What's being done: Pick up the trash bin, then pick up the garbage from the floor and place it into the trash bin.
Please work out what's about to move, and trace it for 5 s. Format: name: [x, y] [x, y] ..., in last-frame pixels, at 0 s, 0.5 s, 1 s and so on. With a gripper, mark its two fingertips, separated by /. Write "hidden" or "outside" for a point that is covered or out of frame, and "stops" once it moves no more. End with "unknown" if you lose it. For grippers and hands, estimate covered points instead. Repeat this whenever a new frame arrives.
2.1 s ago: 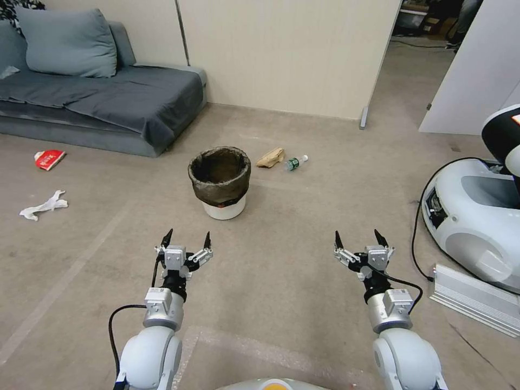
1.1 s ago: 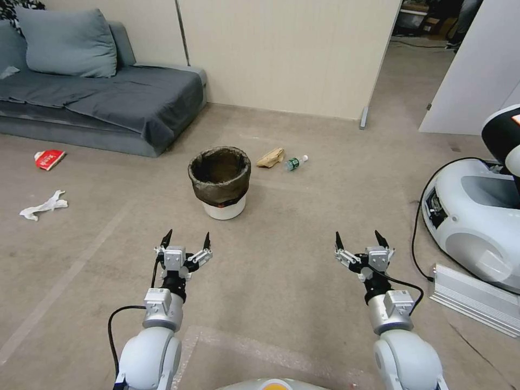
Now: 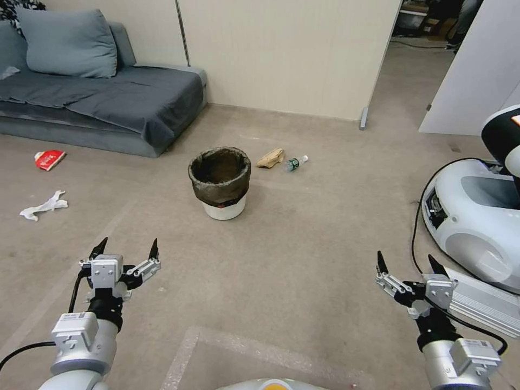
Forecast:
white trash bin with black liner: [219, 183] [219, 185] [216, 194] [212, 208] [209, 223] [206, 241] [203, 264] [198, 281] stops
clear plastic bottle with green label: [296, 163] [296, 165] [296, 171] [297, 181] [298, 191] [301, 204] [304, 218] [305, 228] stops
crumpled brown paper bag: [271, 158] [271, 160] [271, 166] [271, 175] [271, 185] [272, 197] [273, 210] [273, 219] stops
robot's left gripper: [105, 240]/[155, 240] [107, 238]/[157, 238] [109, 239]/[158, 239] [110, 238]/[159, 239] [109, 239]/[159, 239] [109, 239]/[159, 240] [108, 240]/[158, 240] [108, 243]/[157, 243] [110, 250]/[158, 249] [127, 255]/[169, 254] [143, 258]/[180, 257]
robot's right gripper: [429, 256]/[380, 253] [428, 256]/[379, 252] [436, 257]/[385, 251] [435, 256]/[385, 251] [433, 257]/[383, 252] [432, 257]/[382, 253] [430, 257]/[380, 252] [428, 254]/[379, 250] [422, 253]/[373, 250] [419, 254]/[371, 252] [415, 257]/[368, 255]

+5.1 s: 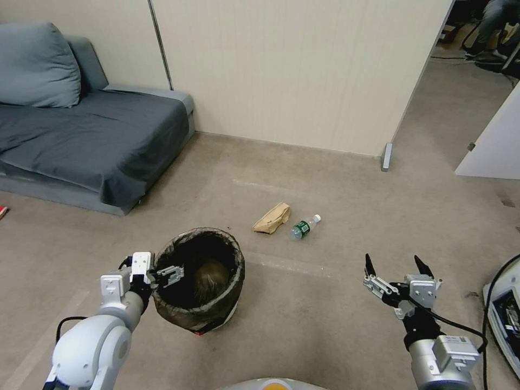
white trash bin with black liner: [198, 281] [198, 281] [195, 281] [193, 280] [196, 283] [202, 277] [205, 266] [204, 258] [200, 257] stops
clear plastic bottle with green label: [305, 228] [305, 228] [305, 228] [305, 228] [305, 228] [305, 228] [305, 228] [305, 228] [305, 232] [307, 243] [309, 256]
crumpled brown paper bag: [273, 219] [273, 219] [273, 219] [273, 219] [273, 219] [273, 219] [273, 219] [273, 219] [273, 223] [274, 234] [275, 246]
robot's left gripper: [147, 259]/[183, 258] [149, 266]/[184, 264] [140, 267]/[175, 263] [147, 269]/[171, 266] [160, 267]/[167, 266] [163, 264]/[166, 264] [163, 247]/[164, 247] [158, 238]/[159, 238] [150, 239]/[150, 239] stops
robot's right gripper: [415, 258]/[368, 256] [417, 260]/[369, 258] [417, 261]/[370, 258] [418, 262]/[371, 259] [417, 262]/[370, 259] [420, 262]/[372, 259] [421, 260]/[374, 256] [427, 259]/[378, 254] stops

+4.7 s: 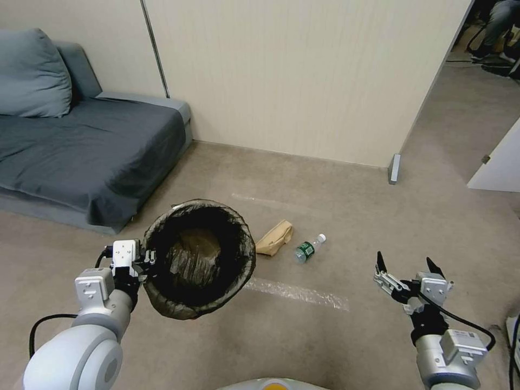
white trash bin with black liner: [199, 258] [199, 258] [197, 256] [195, 254] [193, 250] stops
clear plastic bottle with green label: [308, 249] [310, 261] [312, 272] [314, 283] [315, 290] [315, 290] [315, 290] [315, 290] [315, 290] [317, 291] [320, 287]
crumpled brown paper bag: [275, 239] [275, 250] [275, 260] [275, 270] [275, 276] stops
robot's left gripper: [151, 239]/[152, 239] [151, 239]/[152, 239] [151, 238]/[152, 238] [147, 236]/[148, 236] [145, 229]/[146, 229] stops
robot's right gripper: [427, 259]/[380, 253] [427, 260]/[379, 254] [425, 260]/[378, 254] [416, 261]/[372, 255] [373, 257]/[340, 248] [336, 280]/[311, 264] [331, 288]/[306, 272] [329, 290]/[304, 275] [329, 296]/[305, 280] [327, 293]/[309, 282] [323, 288]/[313, 282]

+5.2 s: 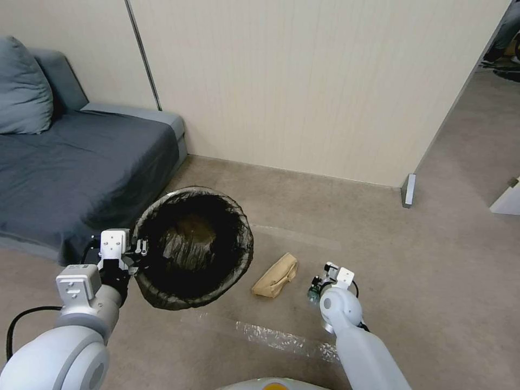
white trash bin with black liner: [193, 248] [196, 250] [201, 254] stops
clear plastic bottle with green label: [321, 284] [323, 241] [292, 191] [227, 216] [211, 237] [207, 249] [201, 261] stops
robot's left gripper: [143, 226]/[144, 226] [147, 229]/[148, 229] [153, 231]/[154, 231] stops
robot's right gripper: [324, 279]/[318, 276] [325, 230]/[319, 227] [285, 177]/[278, 178] [206, 203]/[197, 209] [204, 227]/[194, 235] [209, 212]/[178, 237] [231, 146]/[190, 168] [314, 132]/[280, 134] [334, 203]/[304, 197] [309, 253]/[283, 241] [309, 268]/[284, 256]

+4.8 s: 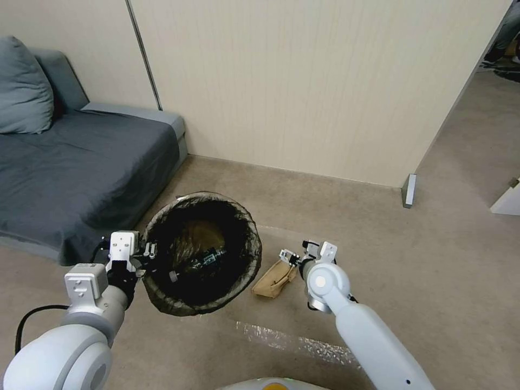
crumpled brown paper bag: [275, 276] [275, 276] [275, 276] [276, 278] [283, 245] [291, 203] [284, 187] [252, 209] [221, 231] [201, 246] [201, 252]
robot's right gripper: [308, 264]/[283, 252] [307, 274]/[282, 262] [301, 279]/[279, 269] [289, 281]/[279, 277] [285, 278]/[284, 278] [302, 212]/[302, 212] [287, 161]/[287, 161] [220, 190]/[220, 191] [206, 226]/[206, 226] [216, 231]/[203, 247] [228, 215]/[198, 249]

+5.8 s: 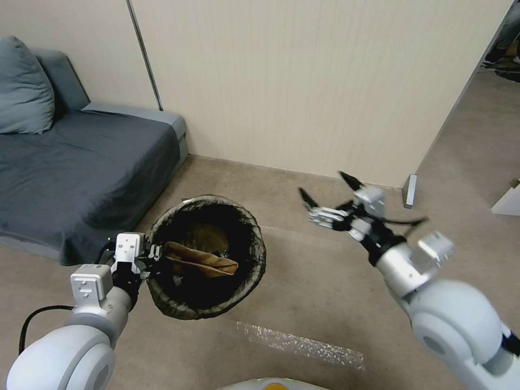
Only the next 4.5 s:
white trash bin with black liner: [206, 257] [202, 263] [200, 270] [199, 275] [197, 279] [197, 281] [198, 280] [198, 277] stops
clear plastic bottle with green label: [206, 266] [202, 275] [200, 281] hidden hidden hidden hidden hidden hidden hidden
crumpled brown paper bag: [200, 261] [197, 267] [194, 274] [193, 279] [192, 283] [192, 286] [192, 285] [192, 281] stops
robot's left gripper: [158, 232]/[159, 232] [153, 240]/[154, 240] [152, 247]/[153, 247] [151, 251]/[152, 251] [149, 255]/[150, 255] [149, 257]/[150, 257] [149, 256]/[150, 256] [149, 254]/[150, 254] stops
robot's right gripper: [342, 174]/[303, 189] [380, 216]/[336, 223] [390, 225]/[345, 231] [399, 230]/[354, 236] [399, 231]/[354, 237] [394, 234]/[350, 239] [394, 235]/[350, 239] [392, 234]/[348, 238] [387, 233]/[344, 237] [385, 234]/[343, 238]

